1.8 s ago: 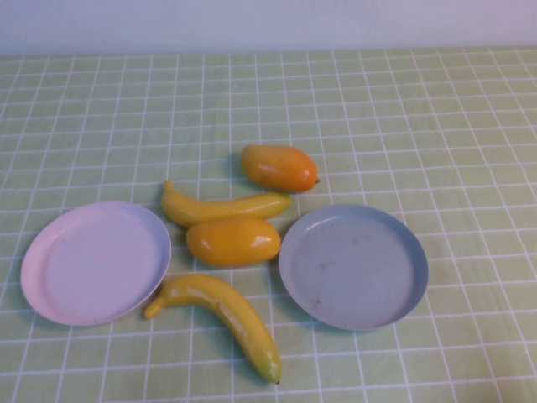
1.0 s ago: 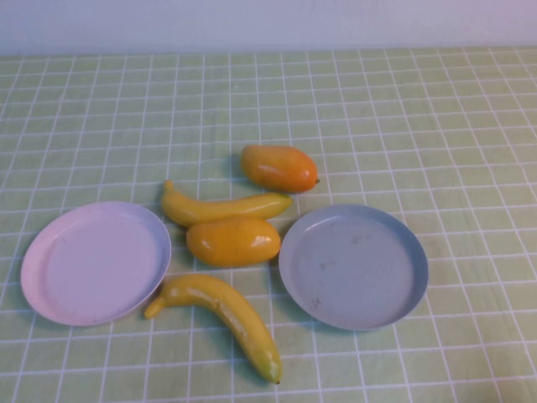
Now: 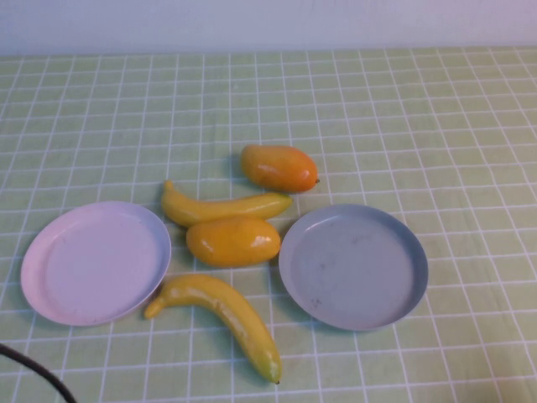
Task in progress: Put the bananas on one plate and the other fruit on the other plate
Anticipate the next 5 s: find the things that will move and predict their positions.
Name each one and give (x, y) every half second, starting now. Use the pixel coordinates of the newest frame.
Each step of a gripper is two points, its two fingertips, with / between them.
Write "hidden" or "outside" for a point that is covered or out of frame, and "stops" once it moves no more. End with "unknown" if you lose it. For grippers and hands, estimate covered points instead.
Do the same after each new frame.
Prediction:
yellow-orange mango: (233, 242) (233, 242) (233, 242) (233, 242) (233, 242) (231, 244) (189, 248) (137, 252) (86, 257) (74, 259) (73, 260)
robot's left gripper: outside (101, 232)/(101, 232) (208, 210)/(209, 244) (249, 210)/(245, 260) (254, 212)/(252, 260) (249, 226)/(247, 264) (175, 159)/(205, 187) (57, 224)/(100, 235) (41, 220)/(93, 235) (168, 125)/(191, 163) (282, 116)/(282, 150)

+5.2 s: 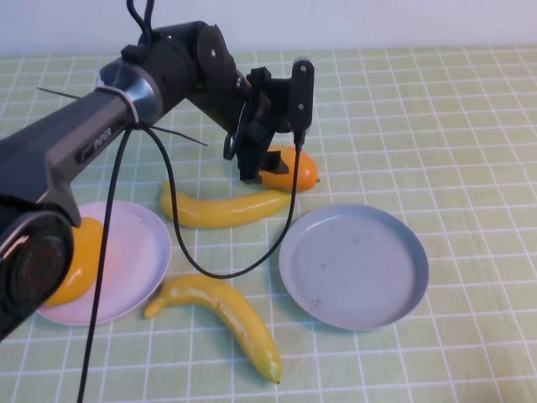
red-orange mango: (279, 168) (282, 160) (284, 155) (289, 143) (277, 113) (174, 162) (119, 268) (118, 280) stops
robot's left gripper: (286, 133)/(283, 166) (285, 140)/(283, 172) (283, 138)/(284, 169) (286, 136)/(288, 165) (285, 72)/(303, 98) (139, 149)/(174, 162) (105, 248)/(141, 255) (91, 255)/(140, 266) (58, 188)/(70, 190) outside outside

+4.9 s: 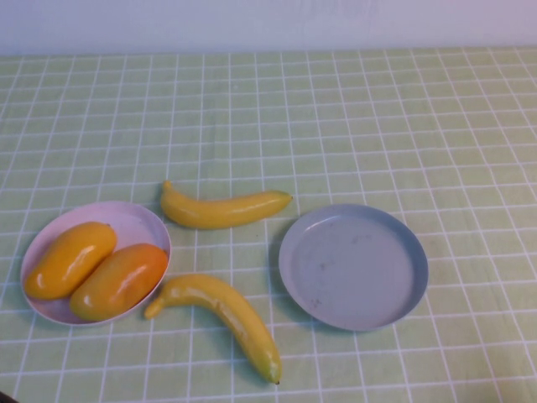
strongly curved yellow banana: (227, 311) (227, 311) (227, 311) (227, 311) (227, 311) (227, 311) (227, 311) (227, 311) (227, 311) (232, 307) (236, 297)
robot's right gripper: outside outside outside outside outside outside outside (378, 258)/(383, 253) (229, 288)/(249, 255) (218, 304)/(235, 269) (220, 297)/(233, 274)

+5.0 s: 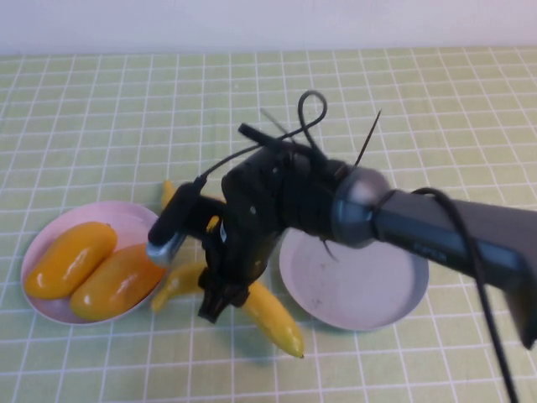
strongly curved yellow banana: (236, 297) (372, 228) (371, 245) (370, 249) (370, 249) (370, 249) (370, 249) (370, 249) (372, 251) (383, 258) (387, 259)
gently curved yellow banana: (222, 210) (222, 210) (222, 210) (222, 210) (222, 210) (222, 210) (229, 207) (261, 149) (315, 226) (322, 267) (328, 270)
robot's right gripper: (220, 297)/(233, 274) (357, 224)/(380, 211) (358, 239)/(385, 227) (336, 197)/(365, 171) (231, 209)/(230, 172) (230, 227)/(228, 193) (244, 228)/(244, 201) (252, 165)/(269, 148) (309, 244)/(334, 233) (318, 284)/(351, 267) (302, 248)/(318, 238)

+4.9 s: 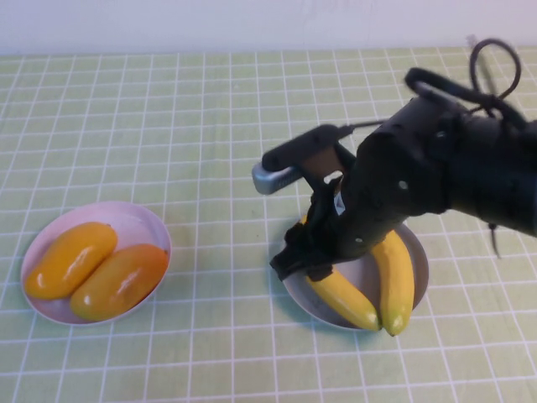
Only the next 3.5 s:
robot's right gripper: (303, 263)/(331, 246) (393, 259)/(394, 258) (510, 376)/(511, 376) outside outside outside outside outside

